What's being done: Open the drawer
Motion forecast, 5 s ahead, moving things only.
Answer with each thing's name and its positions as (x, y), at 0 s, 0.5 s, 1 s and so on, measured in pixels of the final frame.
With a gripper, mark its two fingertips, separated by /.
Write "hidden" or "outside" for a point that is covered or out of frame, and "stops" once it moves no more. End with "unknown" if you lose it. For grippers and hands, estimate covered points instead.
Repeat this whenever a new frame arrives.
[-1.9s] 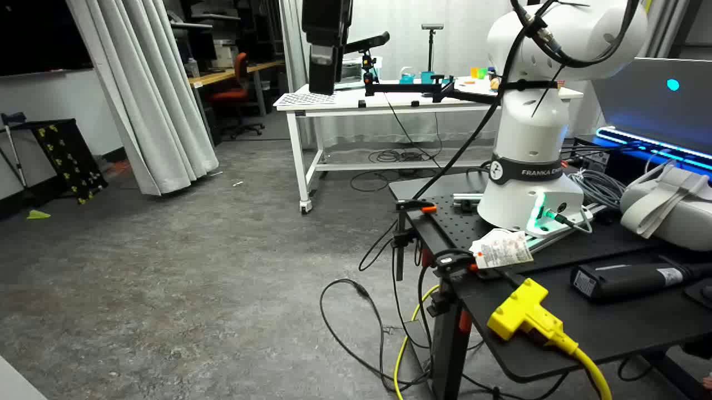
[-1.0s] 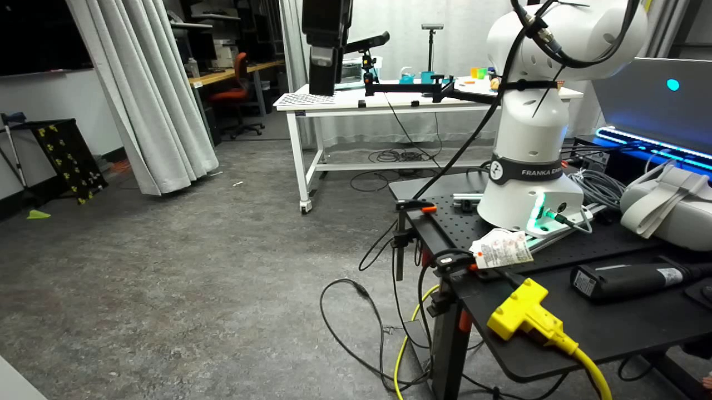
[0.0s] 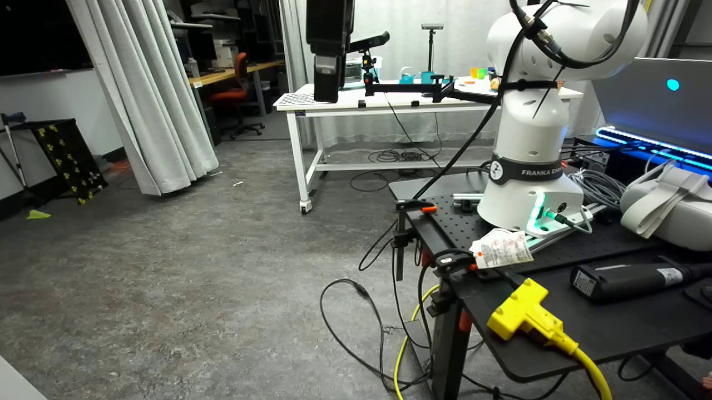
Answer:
gripper: (333, 84)/(325, 98) (346, 86)/(342, 103) (347, 86)/(342, 103) (346, 92)/(342, 110) (315, 161)/(304, 191) (273, 230)/(256, 275) (261, 241)/(241, 290) (254, 263)/(231, 314) (231, 325)/(195, 384) (195, 383)/outside outside

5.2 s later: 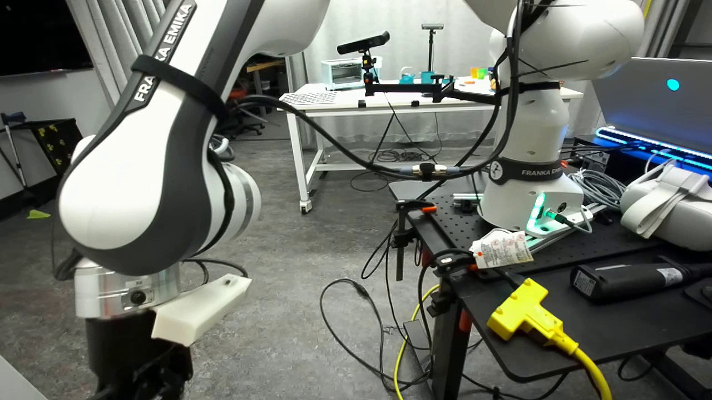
white drawer with wooden front: hidden hidden hidden (139, 397) (174, 384) (176, 382) (176, 382) (177, 380) (178, 379) (187, 364) (199, 344)
gripper: outside outside outside (207, 382)/outside (216, 327)/(185, 370) (185, 275)/(146, 311) (152, 331)/(119, 370) outside outside (202, 376)/(202, 377) (243, 298)/(243, 299)

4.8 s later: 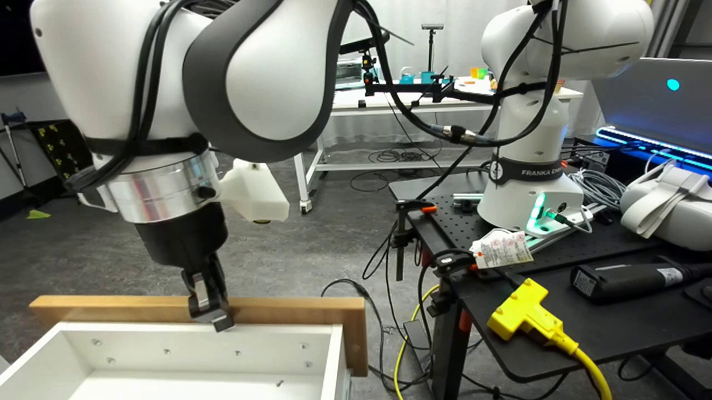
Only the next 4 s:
white drawer with wooden front: (196, 350) (204, 335) (208, 321) (210, 316) stops
gripper: (224, 325)/(224, 325) (267, 279)/(267, 279) (288, 237)/(288, 237) (295, 213)/(295, 214) (285, 211)/(285, 211) (215, 185)/(215, 185) (190, 195)/(186, 203) (189, 185)/(172, 209) (189, 177)/(167, 205)

